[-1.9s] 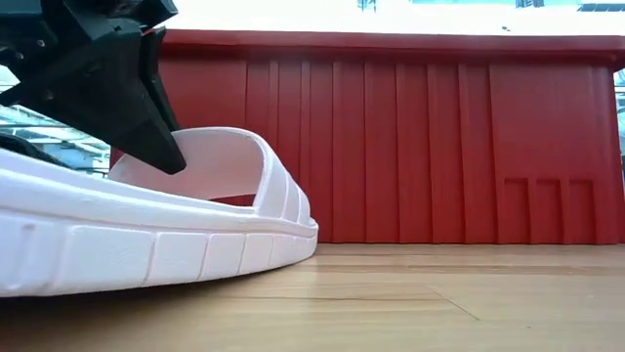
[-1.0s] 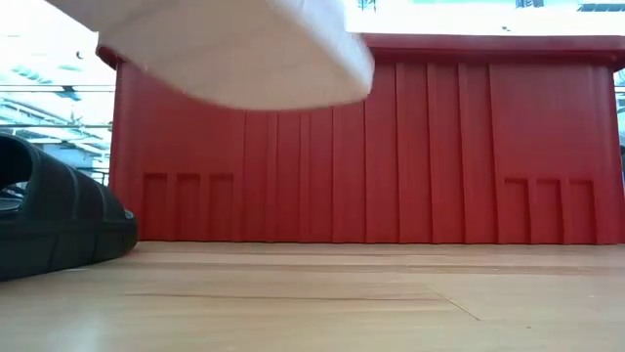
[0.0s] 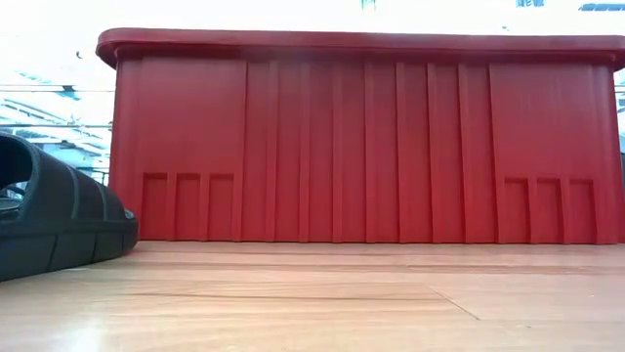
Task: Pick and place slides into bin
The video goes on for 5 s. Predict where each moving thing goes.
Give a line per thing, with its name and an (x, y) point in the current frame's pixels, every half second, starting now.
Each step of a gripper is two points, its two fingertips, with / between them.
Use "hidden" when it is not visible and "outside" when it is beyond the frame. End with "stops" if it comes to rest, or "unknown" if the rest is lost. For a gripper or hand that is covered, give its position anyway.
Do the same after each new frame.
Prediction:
white slide sandal: hidden (391, 0) hidden hidden hidden hidden hidden hidden hidden hidden (406, 12)

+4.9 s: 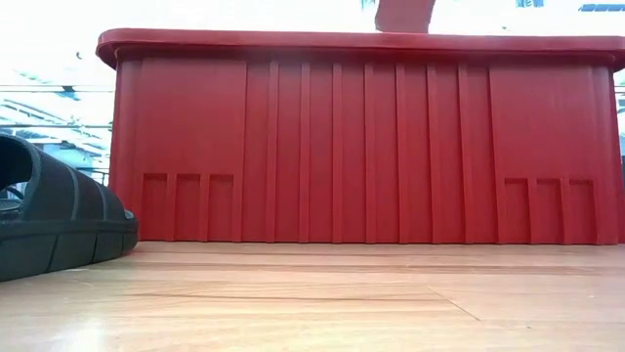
left gripper: outside outside (255, 3)/(251, 6) (250, 17)/(245, 26) (252, 17)/(247, 27) (253, 15)/(249, 24) (253, 15)/(249, 24) (252, 16)/(248, 26) (252, 17)/(248, 26) (249, 6)/(246, 17) outside
right gripper: outside (398, 74)/(406, 80) (414, 100)/(422, 105) (431, 132)/(441, 137) (438, 156)/(448, 160) (440, 174)/(455, 178) (433, 176)/(465, 180) (434, 162)/(471, 168) (431, 132)/(466, 139) (422, 90)/(449, 100) (391, 37)/(408, 51)

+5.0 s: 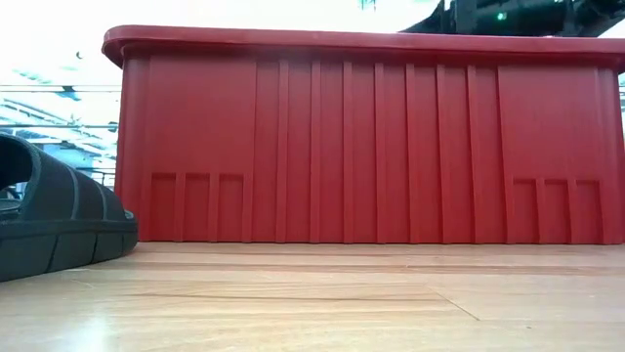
right gripper: (391, 37)/(408, 51) (430, 0)/(449, 16) outside outside outside outside outside outside outside outside outside

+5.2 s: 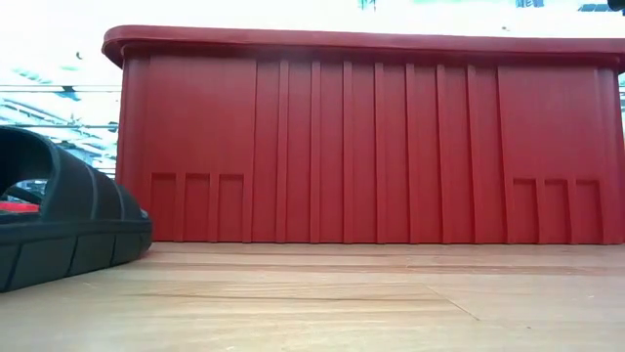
black slide sandal: hidden hidden (44, 15) hidden hidden hidden hidden (314, 54) hidden hidden hidden
left gripper: outside outside outside outside outside outside outside (288, 44)/(301, 39) (288, 91)/(300, 88) (295, 136)/(307, 133) (297, 165)/(308, 163)
right gripper: outside outside outside outside outside outside outside (466, 1)/(477, 2) (468, 7)/(479, 11) (467, 12)/(478, 14) (467, 15)/(474, 17)

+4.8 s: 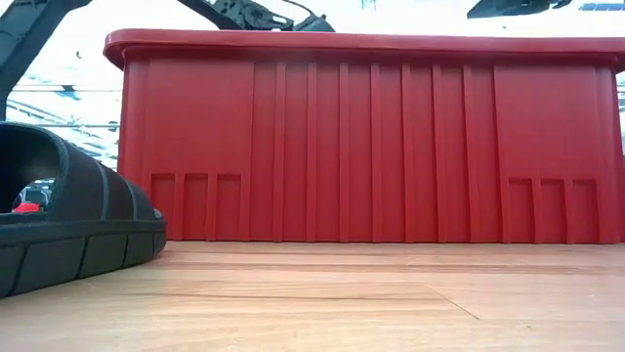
left gripper: (298, 156)/(310, 154) (295, 178)/(307, 176) (285, 194)/(305, 192) (275, 194)/(317, 192) (275, 192)/(320, 190) (283, 167)/(326, 165) (286, 132)/(327, 130) (277, 75)/(312, 73) (276, 19)/(295, 18) outside outside
right gripper: (467, 15)/(475, 17) (466, 15)/(474, 17) (466, 16)/(474, 18) (465, 17)/(473, 19) (464, 18)/(472, 20) (463, 18)/(471, 20) (459, 20)/(468, 22) (444, 12)/(454, 16) outside outside outside

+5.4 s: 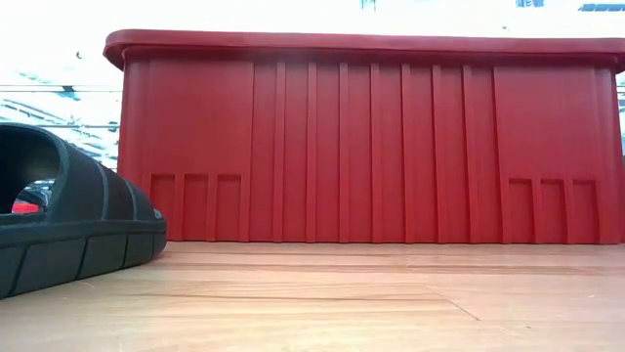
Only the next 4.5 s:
black slide sandal: (59, 217) (59, 217) (60, 217) (66, 220) (79, 222) (87, 200) (121, 151) (154, 103) (288, 23) hidden
left gripper: outside outside outside (64, 169)/(91, 155) (100, 191)/(130, 168) (109, 181)/(127, 168) outside outside outside outside

